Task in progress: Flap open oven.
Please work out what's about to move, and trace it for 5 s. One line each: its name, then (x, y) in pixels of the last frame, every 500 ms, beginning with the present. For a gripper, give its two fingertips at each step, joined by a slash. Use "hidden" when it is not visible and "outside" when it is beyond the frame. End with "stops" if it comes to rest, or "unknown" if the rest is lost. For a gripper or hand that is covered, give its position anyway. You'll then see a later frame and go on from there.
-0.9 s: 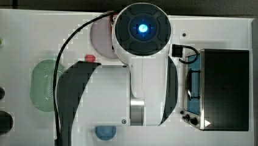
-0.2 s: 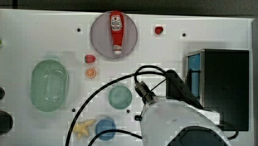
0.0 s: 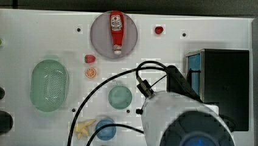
blue oven door with black handle: (193, 84) (193, 84) (193, 84) (193, 84) (193, 84) (193, 84) (192, 84) (187, 84) (180, 83) (173, 83) (171, 83)
gripper: (160, 109)/(149, 93) (160, 104)/(155, 96) (187, 97)/(179, 92) (204, 92)/(197, 90) (203, 87)/(196, 86) (200, 88)/(194, 87) (201, 87)/(193, 86) (191, 86)/(184, 86) (174, 82)/(169, 83) (160, 85)/(155, 85) (156, 85)/(151, 85)

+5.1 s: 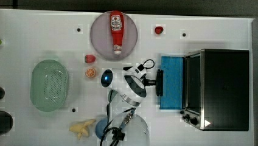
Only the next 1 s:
gripper: (155, 84)/(150, 84) (149, 72)/(144, 69) (140, 82)/(135, 76)

